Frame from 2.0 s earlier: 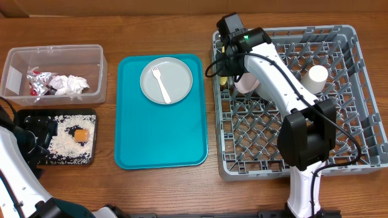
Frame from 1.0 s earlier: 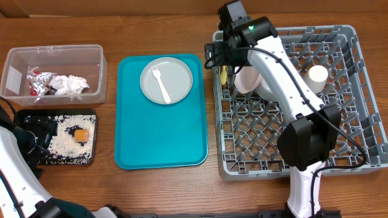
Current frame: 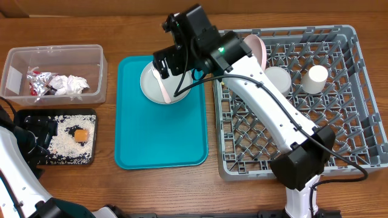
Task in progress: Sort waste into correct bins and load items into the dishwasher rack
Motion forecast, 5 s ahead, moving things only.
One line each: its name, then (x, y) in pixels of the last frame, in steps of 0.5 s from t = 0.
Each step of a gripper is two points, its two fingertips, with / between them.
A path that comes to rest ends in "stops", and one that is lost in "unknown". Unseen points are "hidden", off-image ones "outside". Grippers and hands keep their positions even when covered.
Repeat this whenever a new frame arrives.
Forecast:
robot's right gripper: (156, 65)/(184, 54) (155, 74)/(180, 63) (147, 84)/(170, 73) (151, 93)/(172, 83) (156, 94)/(171, 88) (156, 98)/(170, 91) (161, 97)/(168, 93) (164, 91)/(165, 90) (163, 90)/(166, 89) (158, 90)/(168, 85) (152, 87)/(163, 82)

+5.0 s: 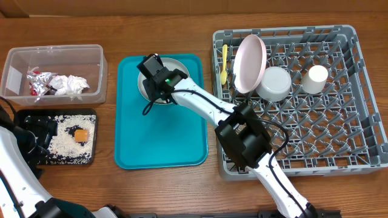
pale pink plastic fork: hidden hidden (159, 84) (158, 84) (158, 84) hidden hidden hidden hidden (196, 49) (228, 47)
robot's right gripper: (152, 87)/(163, 82) (160, 82)/(160, 82) (149, 84)/(163, 79) (148, 78)/(162, 73) (153, 75)/(165, 71) (151, 76)/(165, 71) (151, 78)/(164, 73) (152, 79)/(156, 77) (161, 76)/(162, 75) (183, 46)/(184, 46) (231, 40)/(232, 40)

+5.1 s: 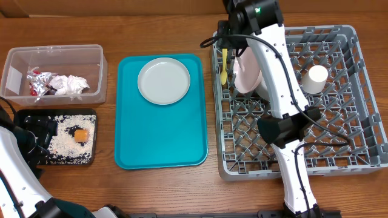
pale pink plastic fork: (236, 47) (228, 85) (226, 86) stops
grey round plate: (164, 81) (164, 81) (164, 81) (164, 81) (164, 81) (164, 82) (163, 86) (158, 94) (152, 75) (229, 19) (269, 42)
robot's right gripper: (231, 43)/(232, 43) (218, 55)/(234, 55) (203, 56)/(222, 57) (159, 83)/(187, 84) (173, 100)/(195, 104) (177, 101)/(188, 104) (181, 101)/(183, 101) (182, 101)/(183, 101) (180, 80)/(180, 80) (279, 34)/(279, 34) (311, 60)/(311, 60)

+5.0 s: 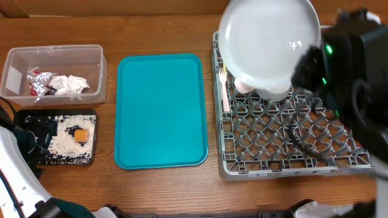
grey round plate: (269, 42) (288, 101) (286, 113) (277, 122) (268, 124) (265, 122) (266, 126) (274, 139) (274, 139) (273, 136) (272, 133)
robot's right gripper: (311, 60)/(311, 60) (322, 120)/(322, 120) (315, 131)/(316, 131) (304, 134)/(305, 134) (297, 134)/(297, 134) (297, 130)/(297, 131) (297, 128)/(297, 129) (290, 122)/(320, 136) (296, 120)/(320, 133) (284, 131)/(303, 143) (289, 134)/(307, 145)

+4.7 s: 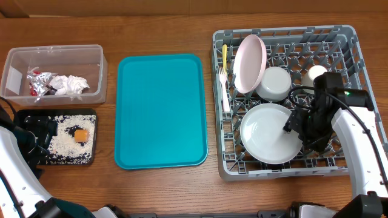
grey round plate: (272, 133) (272, 133) (272, 119) (290, 107) (281, 111) (285, 106) hidden hidden hidden (276, 113) (273, 120)
robot's right gripper: (286, 132)/(306, 145) (291, 136)/(305, 144) (295, 138)/(296, 138) (323, 123)/(323, 123) (311, 122)/(312, 122) (322, 115)/(322, 115) (326, 105)/(326, 105) (304, 109)/(304, 109) (307, 110)/(307, 110) (311, 113)/(311, 113) (296, 115)/(318, 117)

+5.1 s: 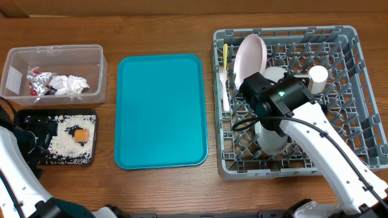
robot's right gripper: (289, 116)/(324, 119) (294, 77)/(334, 96) (277, 70)/(313, 89) (351, 122)/(381, 151) (341, 139)/(369, 170) (343, 139)/(371, 170) (341, 127)/(364, 151) (297, 118)/(320, 126) (293, 117)/(319, 121) (291, 117)/(317, 120) (286, 120)/(315, 123)

